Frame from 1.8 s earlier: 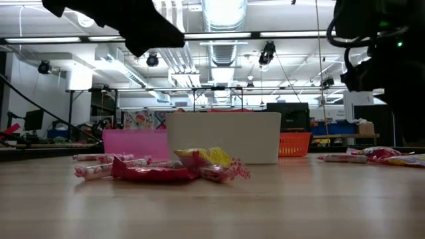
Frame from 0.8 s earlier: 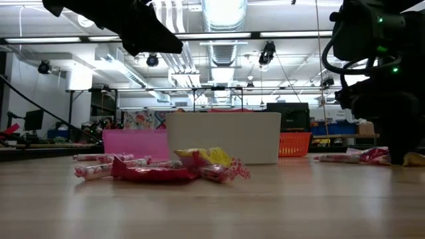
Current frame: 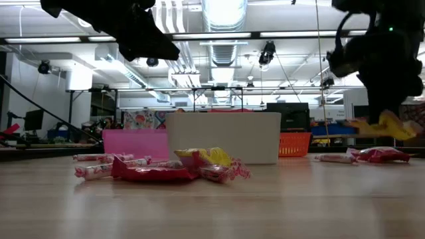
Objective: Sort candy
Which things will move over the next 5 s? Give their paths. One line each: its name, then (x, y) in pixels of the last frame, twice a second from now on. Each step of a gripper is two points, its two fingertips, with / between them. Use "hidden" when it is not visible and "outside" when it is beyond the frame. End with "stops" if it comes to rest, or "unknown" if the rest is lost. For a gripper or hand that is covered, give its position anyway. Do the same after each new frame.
yellow candy packet: (383, 127) (330, 97) (311, 110) (291, 122) (288, 127) hidden hidden hidden hidden hidden hidden
robot's left gripper: (177, 57)/(178, 54) (180, 55)/(181, 52) (181, 55)/(182, 52) (181, 55)/(182, 52) (181, 59)/(183, 55) (181, 59)/(183, 56) (181, 61)/(182, 58) (160, 82)/(161, 78) (74, 83)/(72, 74) outside outside
robot's right gripper: (376, 126)/(376, 126) (322, 96)/(322, 96) (282, 91)/(283, 91) (283, 120)/(283, 120) (281, 124)/(281, 124) (277, 124)/(283, 123) (262, 106)/(270, 108) (261, 76)/(267, 82) (262, 70)/(265, 77) (258, 67)/(261, 73) (257, 65)/(260, 72)

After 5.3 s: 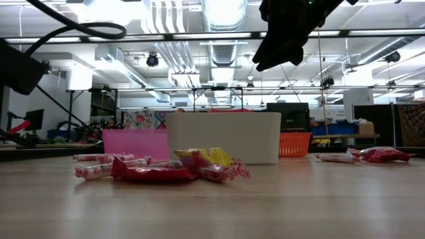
red candy packet: hidden hidden hidden hidden hidden hidden (5, 126) (93, 101) (163, 82) hidden hidden
robot's left gripper: outside outside outside outside outside outside outside (122, 75)/(122, 75) (170, 85)/(170, 85) (164, 133)/(164, 133) (164, 130)/(165, 130)
robot's right gripper: (254, 63)/(258, 70) (252, 64)/(255, 71) (251, 82)/(254, 87) (240, 76)/(244, 81) (240, 76)/(244, 81) (240, 76)/(244, 81) (241, 76)/(244, 81) (248, 69)/(250, 74) (258, 62)/(259, 69) (266, 56)/(266, 65) (265, 56)/(265, 65)

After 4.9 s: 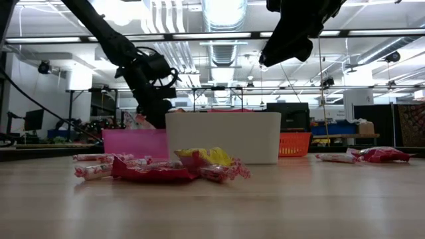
robot's left gripper: (165, 132)/(166, 133) (170, 96)/(172, 95) (171, 59)/(170, 55) (173, 34)/(170, 28) (152, 23)/(147, 16) (122, 12)/(118, 9) (116, 27)/(113, 24) (118, 39)/(116, 36) (118, 47)/(115, 43) (113, 95)/(112, 92) (97, 131)/(97, 131)
robot's right gripper: (265, 56)/(265, 65) (265, 56)/(265, 65) (267, 62)/(267, 70) (259, 65)/(260, 74) (251, 61)/(251, 69) (248, 57)/(247, 64) (244, 60)/(244, 66) (242, 57)/(242, 63) (250, 66)/(252, 74) (259, 61)/(259, 72) (264, 61)/(263, 72)

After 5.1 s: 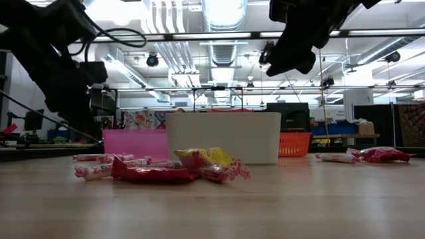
wrapped Smarties candy roll: (92, 157) (92, 157) (94, 158) (126, 109) (157, 61) (185, 39) (211, 37) (215, 39) (218, 42) hidden hidden
robot's left gripper: (95, 135)/(96, 135) (89, 147)/(90, 151) (88, 159)/(89, 163) (87, 159)/(87, 159) (138, 86)/(138, 85) (190, 39)/(190, 39) (208, 40)/(208, 40) (213, 39)/(213, 39) (209, 55)/(211, 53) (180, 63)/(182, 60) (165, 61)/(167, 57)
robot's right gripper: (269, 64)/(268, 75) (273, 61)/(272, 72) (273, 62)/(272, 72) (273, 62)/(272, 72) (247, 45)/(245, 55) (216, 38)/(217, 41) (214, 22)/(214, 29) (215, 28)/(215, 30) (224, 48)/(223, 49) (241, 107)/(241, 107) (240, 112)/(239, 114)

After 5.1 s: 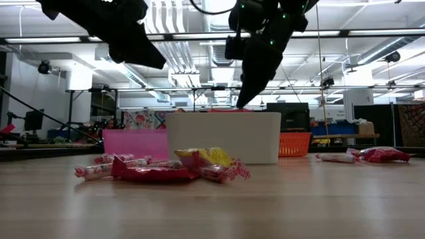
small yellow wrapped candy: (359, 153) (359, 153) (359, 153) (359, 153) (359, 153) (357, 151) (337, 120) (287, 101) hidden hidden hidden
robot's left gripper: (162, 66)/(164, 63) (158, 74)/(160, 70) (158, 74)/(160, 71) (158, 73)/(161, 70) (161, 69)/(163, 66) (162, 68)/(164, 65) (162, 68)/(164, 65) (163, 67)/(165, 64) (162, 67)/(165, 64) (163, 67)/(165, 63) (160, 71)/(163, 67)
robot's right gripper: (240, 105)/(239, 108) (297, 88)/(298, 92) (366, 135)/(369, 134) (356, 150)/(361, 147) (357, 165)/(362, 162) (353, 158)/(353, 158) (329, 115)/(329, 115) (273, 86)/(273, 86) (274, 121)/(274, 121) (272, 119)/(278, 118) (258, 85)/(263, 91)

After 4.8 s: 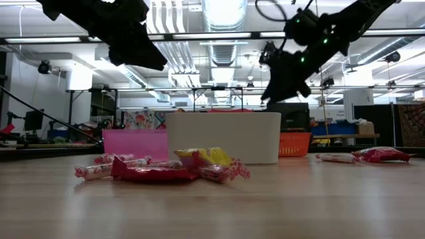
robot's left gripper: (162, 67)/(165, 63) (157, 75)/(160, 70) (157, 75)/(160, 70) (157, 74)/(160, 70) (157, 74)/(160, 70) (157, 74)/(160, 70) (157, 75)/(160, 71) (157, 75)/(160, 71) (156, 75)/(159, 71) (156, 76)/(159, 72) (149, 83)/(152, 79)
robot's right gripper: (262, 99)/(268, 102) (263, 96)/(267, 98) (269, 132)/(269, 132) (261, 117)/(262, 117) (252, 115)/(253, 115) (256, 129)/(256, 129) (260, 131)/(260, 131) (269, 134)/(269, 134) (271, 136)/(271, 136) (274, 133)/(274, 133) (265, 114)/(265, 114)

